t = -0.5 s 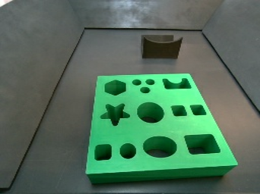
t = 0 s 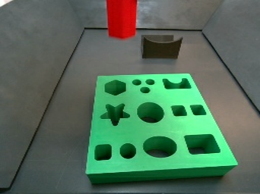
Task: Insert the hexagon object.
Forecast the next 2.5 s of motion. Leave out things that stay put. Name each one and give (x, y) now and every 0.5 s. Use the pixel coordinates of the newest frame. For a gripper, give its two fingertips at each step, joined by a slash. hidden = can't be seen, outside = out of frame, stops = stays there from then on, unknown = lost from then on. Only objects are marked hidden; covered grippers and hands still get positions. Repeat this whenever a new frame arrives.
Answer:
red hexagonal peg: (122, 6) (103, 36) (110, 58) (115, 67) (116, 73) (115, 81)
robot gripper: outside (89, 36)/(116, 40) (97, 54)/(123, 64) (103, 62)/(128, 72) (103, 69)/(129, 77) (102, 77)/(128, 84)

